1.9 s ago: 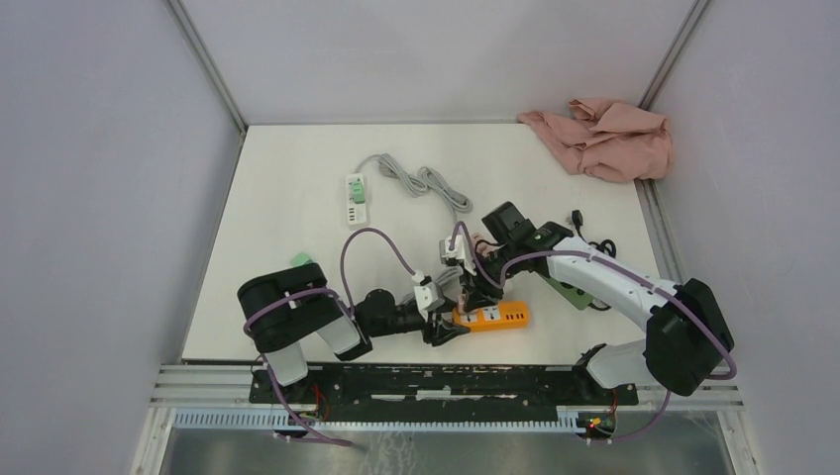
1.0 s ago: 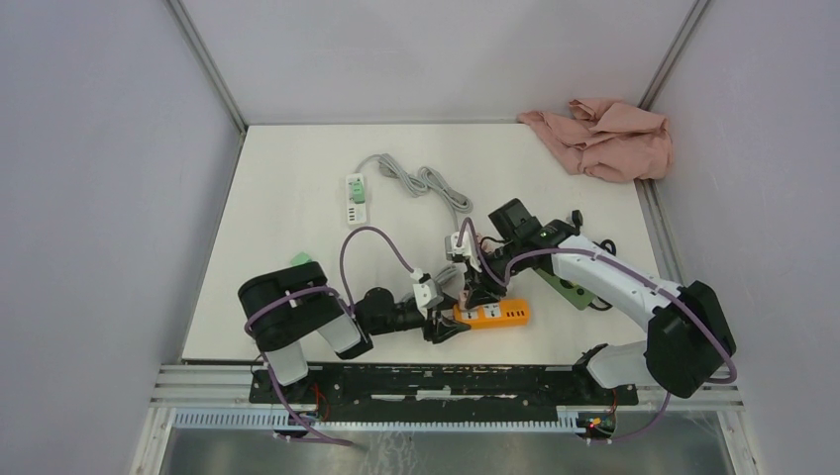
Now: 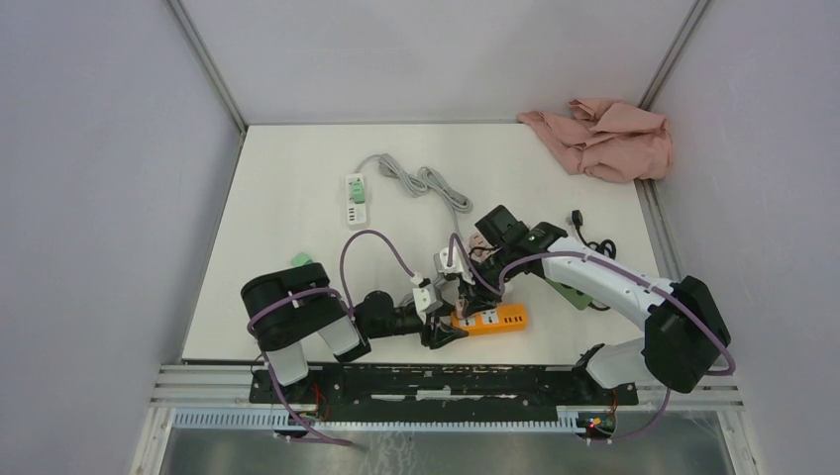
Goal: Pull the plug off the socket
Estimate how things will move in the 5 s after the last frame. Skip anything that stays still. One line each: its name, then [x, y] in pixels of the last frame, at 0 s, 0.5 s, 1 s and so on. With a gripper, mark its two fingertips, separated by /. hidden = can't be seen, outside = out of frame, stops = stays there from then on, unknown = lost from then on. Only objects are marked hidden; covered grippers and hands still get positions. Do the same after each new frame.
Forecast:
pink plug: [463, 307] [465, 300] [468, 292] [469, 285] [464, 276] [459, 271] [457, 270] hidden hidden hidden hidden
robot's left gripper: [464, 311]/[469, 330] [460, 311]/[466, 329] [456, 302]/[466, 326] [451, 289]/[465, 315] [422, 275]/[445, 295] [417, 263]/[442, 271] [414, 260]/[445, 260] [436, 264]/[466, 267] [447, 265]/[471, 269] [446, 267]/[462, 270] [384, 264]/[399, 264]
robot's right gripper: [462, 315]/[459, 305] [465, 312]/[462, 302] [471, 293]/[469, 284] [470, 287]/[469, 280] [463, 275]/[462, 270] [457, 265]/[458, 263] stops

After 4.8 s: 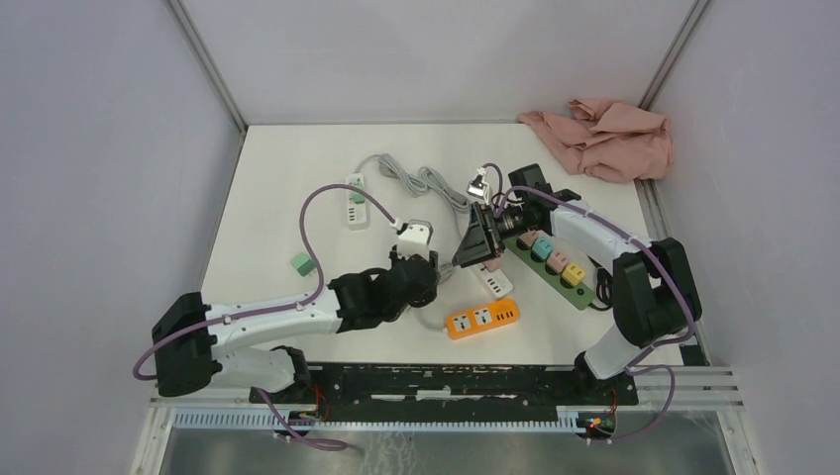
robot's left gripper: [420, 271]/[436, 274] [338, 262]/[351, 256] [314, 275]/[323, 264] [303, 292]/[317, 269] [310, 282]/[325, 258] [349, 267]/[361, 253] [403, 283]/[417, 285] [425, 290]/[439, 302] [437, 291]/[454, 311] [444, 295]/[459, 319] [453, 310]/[464, 337]

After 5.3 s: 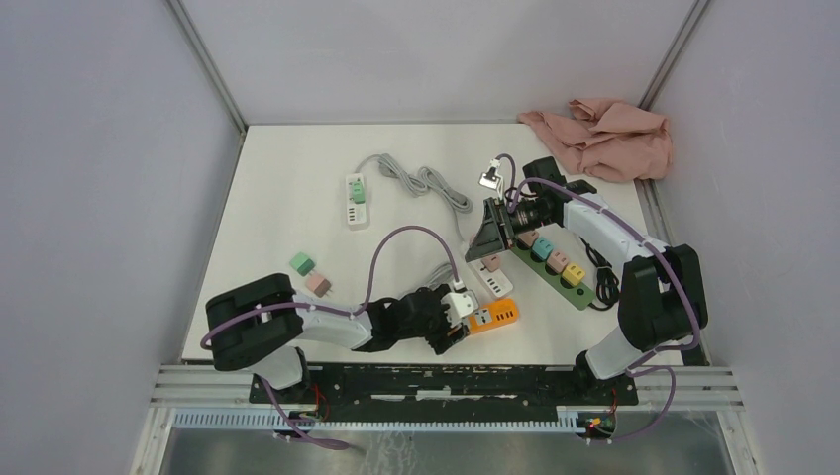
orange power strip: [482, 318] [472, 298] [445, 254] [409, 201] [425, 124] [464, 95] [498, 133] [477, 134] [454, 131] stops
robot's left gripper: [451, 311]/[462, 337] [454, 312]/[462, 330] [424, 277]/[438, 291] [389, 233]/[406, 238] [402, 158]/[419, 157] [459, 106]/[472, 102] [489, 156]/[501, 149] [474, 159]/[500, 151] [438, 156]/[471, 159] [389, 234]/[416, 246] [359, 208]/[395, 226]
robot's right gripper: [466, 257]/[471, 256] [466, 256]/[471, 255] [475, 249]/[479, 247] [476, 247]/[480, 246] [476, 245]/[480, 243] [478, 242]/[482, 240] [480, 240]/[484, 238] [481, 239]/[485, 237] [485, 240]/[489, 235] [495, 253]/[503, 232] [491, 246]/[502, 217]

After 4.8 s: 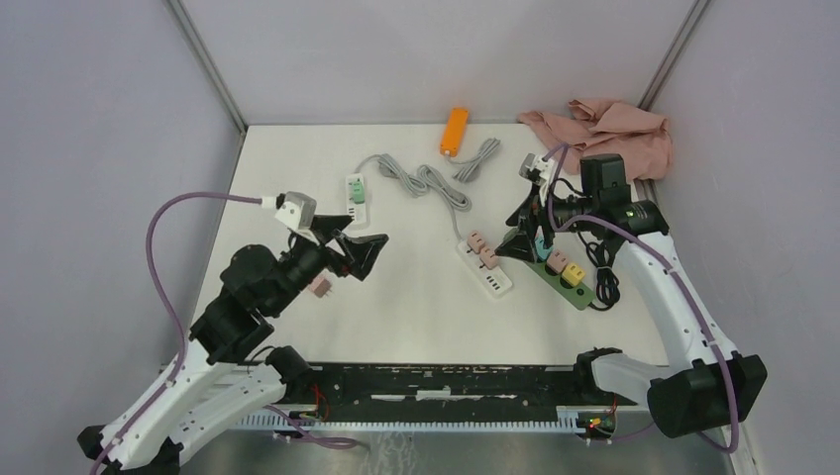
long white power strip: [484, 268] [484, 268] [484, 268] [484, 268] [484, 268] [484, 270] [480, 283] [470, 309] [468, 322] stops
pink plug: [475, 241] [475, 241] [475, 241] hidden hidden hidden hidden hidden hidden [448, 318] [448, 318]
pink plug: [490, 258] [490, 258] [490, 258] hidden hidden hidden hidden hidden hidden [470, 314] [470, 314]
robot's right gripper: [495, 250]/[505, 223] [491, 248]/[508, 220] [483, 253]/[503, 225] [470, 270]/[489, 242] [475, 275]/[493, 251] [479, 268]/[487, 257] [471, 289]/[474, 273] [471, 330]/[463, 312] [478, 326]/[467, 296] [482, 319]/[472, 288] [486, 320]/[473, 289]

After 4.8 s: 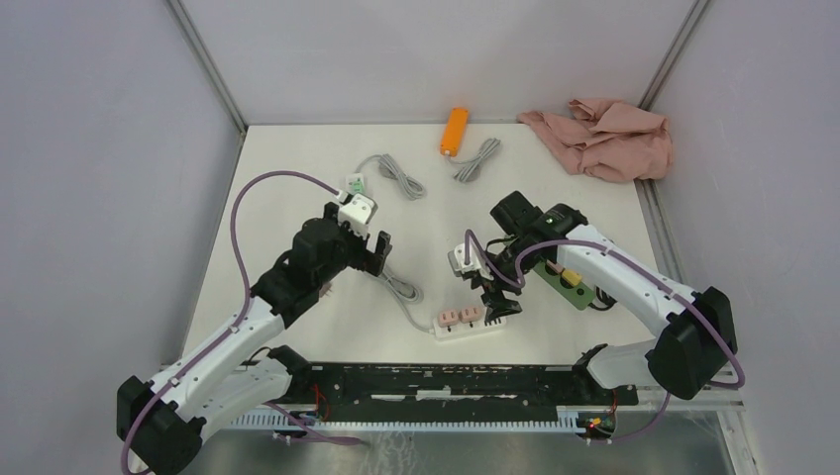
robot's left gripper: [357, 227]/[390, 245] [386, 231]/[413, 251] [422, 272]/[438, 293] [434, 302]/[446, 330] [443, 307]/[452, 330] [451, 309]/[456, 324] stops
robot's right gripper: [485, 319]/[472, 288] [488, 318]/[475, 287] [489, 316]/[476, 285] [489, 318]/[476, 287] [485, 320]/[474, 290] [476, 324]/[466, 296] [469, 320]/[462, 302] stops

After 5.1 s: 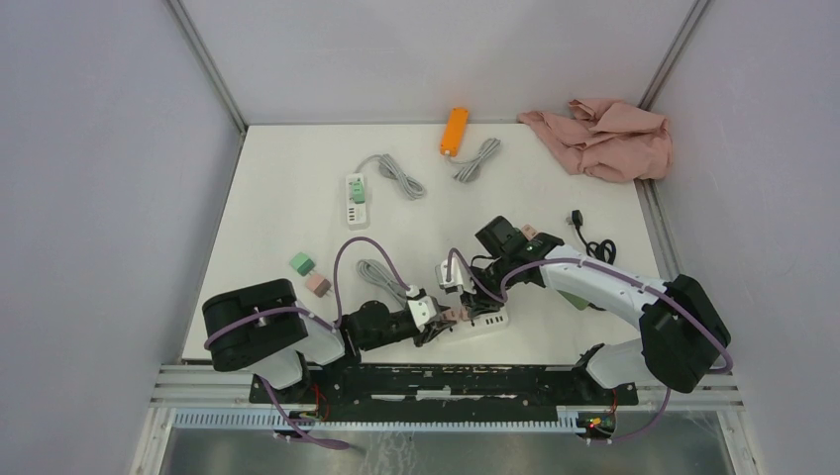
pink plug: [470, 314] [473, 315] [476, 315] [478, 315] [478, 314] [478, 314] [475, 312] [475, 304] [470, 285] hidden hidden
robot's left gripper: [452, 311]/[456, 321] [456, 313]/[459, 323] [459, 314]/[462, 325] [462, 315]/[465, 325] [462, 314]/[466, 325] [461, 315]/[464, 325] [459, 316]/[463, 326] [457, 317]/[460, 327] [450, 289]/[468, 318] [433, 273]/[460, 287] [442, 271]/[472, 280]
robot's right gripper: [469, 314]/[466, 303] [471, 316]/[468, 306] [474, 317]/[471, 307] [475, 318]/[472, 308] [476, 318]/[473, 308] [476, 316]/[473, 306] [471, 317]/[468, 307] [473, 309]/[470, 298] [470, 282]/[470, 273] [461, 270]/[463, 266] [458, 267]/[461, 265]

